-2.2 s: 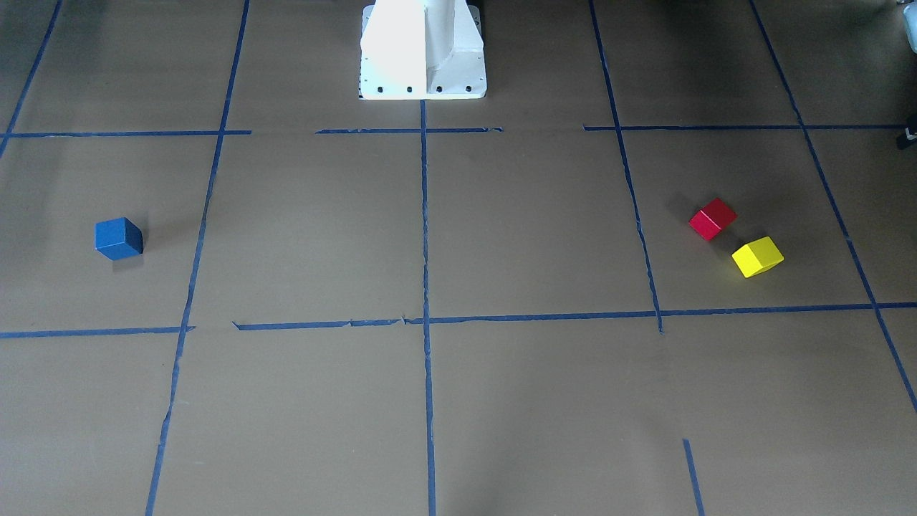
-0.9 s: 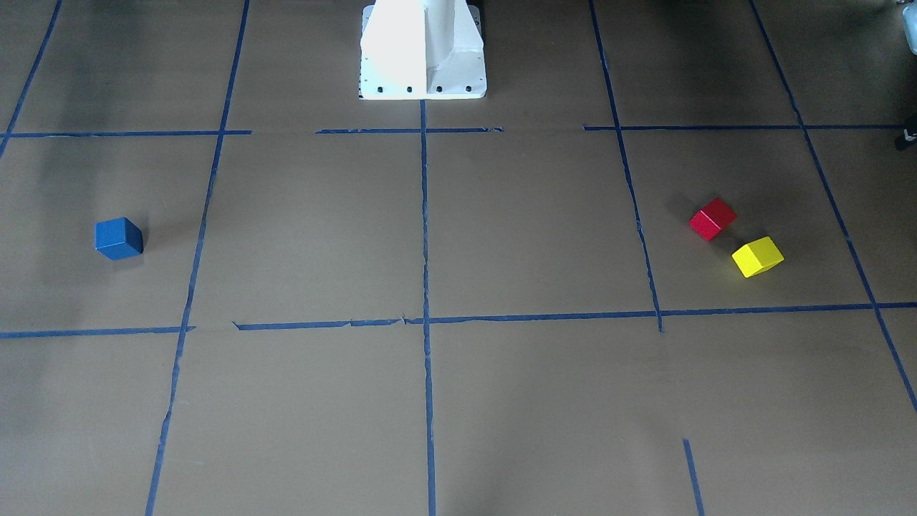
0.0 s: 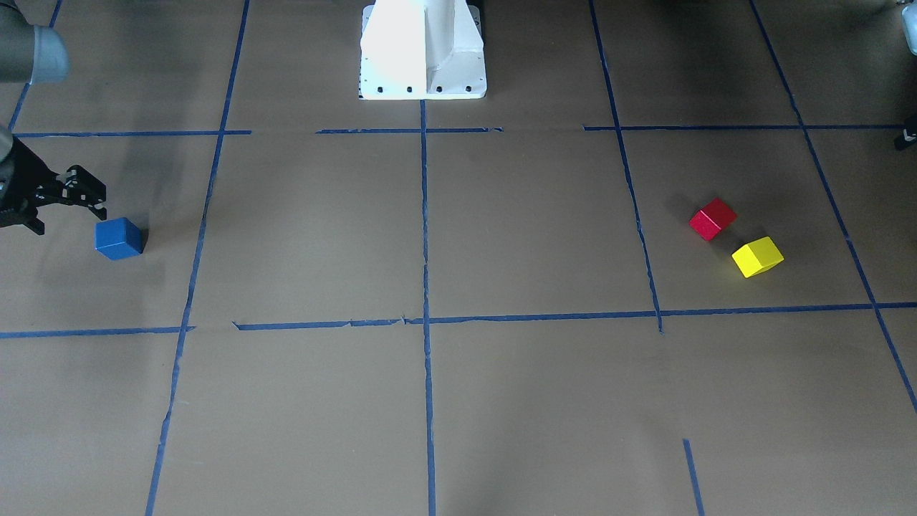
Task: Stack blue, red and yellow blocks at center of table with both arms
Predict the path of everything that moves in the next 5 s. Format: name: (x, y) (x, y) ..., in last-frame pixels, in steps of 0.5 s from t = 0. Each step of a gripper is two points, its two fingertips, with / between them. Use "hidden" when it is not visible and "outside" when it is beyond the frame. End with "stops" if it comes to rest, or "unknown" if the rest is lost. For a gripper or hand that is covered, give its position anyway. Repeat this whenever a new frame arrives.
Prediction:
blue block: (119, 238) (119, 238) (120, 239) (132, 242) (196, 249) (329, 240) (435, 234) (433, 238) stops
robot's left gripper: outside/(895, 147) outside/(895, 147) outside/(895, 147) outside/(895, 147) outside/(895, 147) outside/(895, 147) outside/(895, 147) outside/(893, 147) outside/(892, 147) outside/(893, 151) outside/(900, 172)
robot's right gripper: (104, 218)/(48, 232) (130, 225)/(76, 241) (141, 230)/(92, 245) (147, 242)/(117, 252) (222, 249)/(193, 258) (375, 236)/(345, 240) (452, 239)/(423, 238) (447, 241)/(419, 241) (450, 243)/(411, 244) (422, 260)/(365, 264) (239, 295)/(175, 311)

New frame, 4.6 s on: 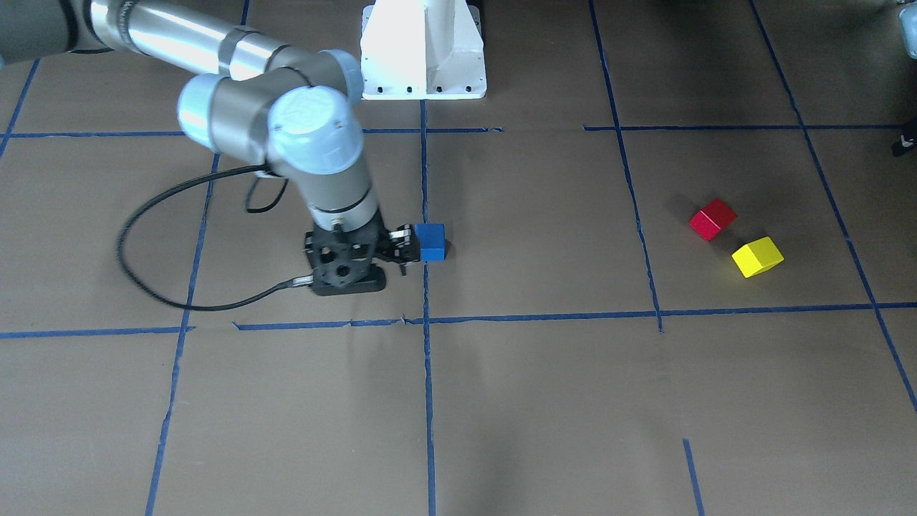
red block: (712, 219) (712, 219) (712, 219) (712, 219) (712, 219) (712, 219) (712, 219) (712, 219) (711, 219) (688, 225) (660, 232)
robot's left gripper: outside/(894, 153) outside/(902, 177) outside/(890, 190) (839, 225)/(787, 198) (763, 230)/(718, 200) (732, 225)/(691, 196) (732, 227)/(691, 199) (731, 231)/(691, 202) (722, 235)/(686, 209) (710, 233)/(686, 216) (676, 242)/(649, 230)
robot's right gripper: (397, 270)/(339, 275) (181, 296)/(115, 316) outside outside stops

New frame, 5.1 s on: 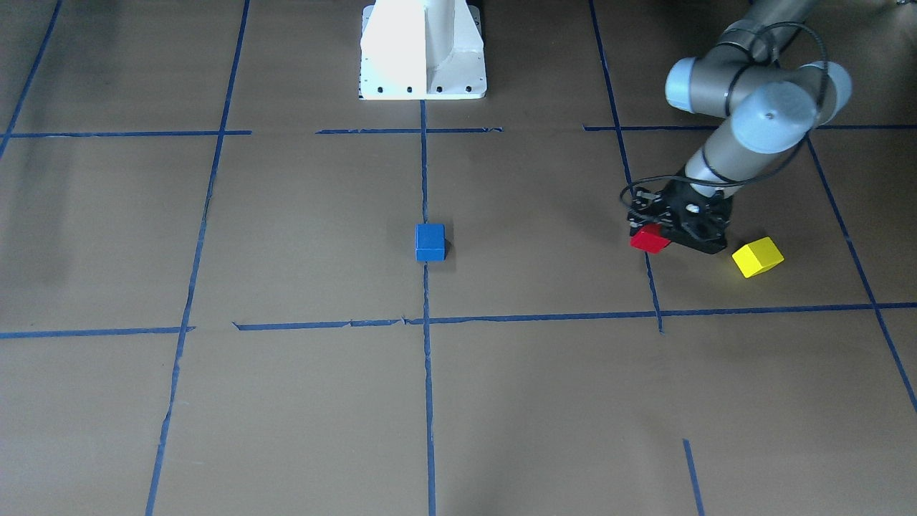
red block: (653, 234) hidden hidden hidden hidden hidden hidden hidden (430, 224) stops
robot's left gripper: (658, 246)/(630, 236) (538, 240)/(507, 236) (454, 245)/(422, 245) (443, 238)/(412, 238) (442, 236)/(412, 235) (447, 235)/(406, 234) (458, 239)/(405, 235) (566, 259)/(512, 245) (738, 275)/(686, 248) (794, 266)/(751, 229) (798, 259)/(760, 222)

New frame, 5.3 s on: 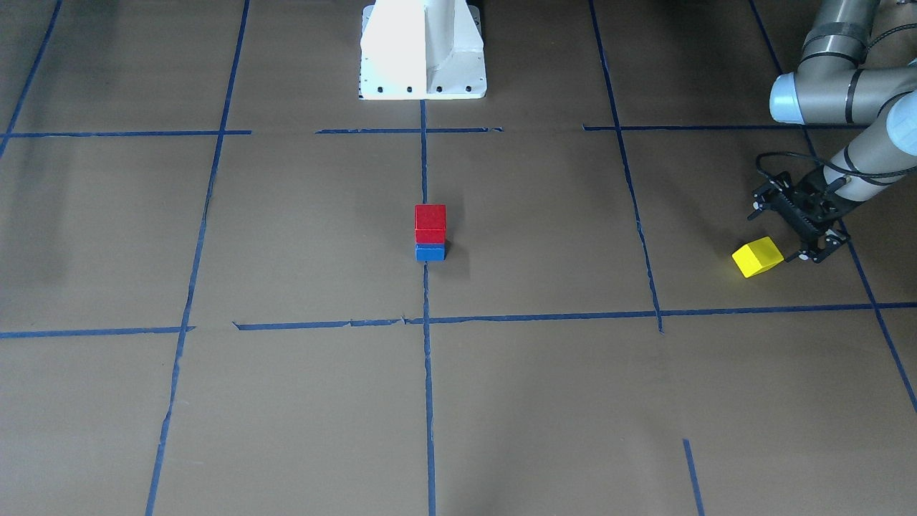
yellow block: (758, 257) (754, 258) (752, 258) (752, 258) (752, 258) (752, 258) (749, 256) (743, 252) (720, 253) (644, 237) (522, 204)
robot's left gripper: (786, 260)/(751, 222) (769, 261)/(737, 223) (774, 266)/(739, 227) (784, 269)/(748, 231) (783, 270)/(748, 232) (781, 276)/(746, 238) (767, 274)/(735, 236) (749, 267)/(730, 244) (738, 263)/(712, 248) (662, 247)/(630, 244) (525, 205)/(492, 207)

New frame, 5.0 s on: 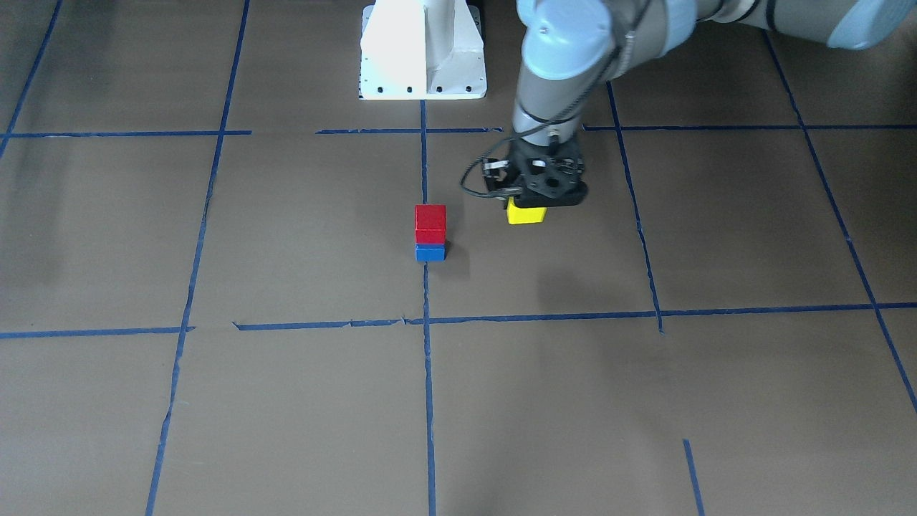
yellow block: (526, 204) (484, 205) (443, 206) (428, 208) (429, 211) stops
robot's left gripper: (536, 207)/(503, 209) (452, 206)/(420, 209) (439, 211)/(407, 214) (439, 212)/(407, 214) (444, 218)/(412, 220) (447, 220)/(411, 222) (445, 218)/(407, 219) (463, 217)/(405, 217) (570, 227)/(509, 222) (809, 228)/(750, 212) outside/(885, 161)

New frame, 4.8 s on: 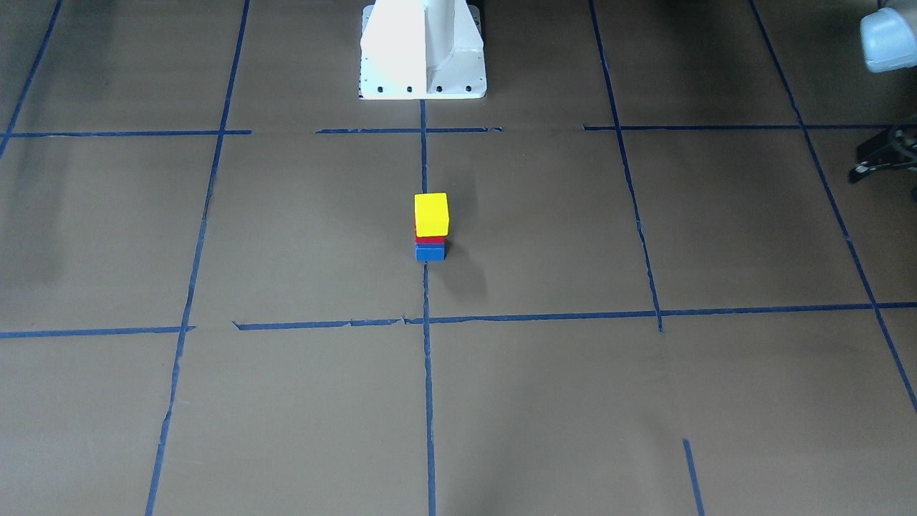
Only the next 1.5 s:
robot's left gripper: (906, 197)/(850, 181) outside/(907, 149) outside/(913, 142) outside

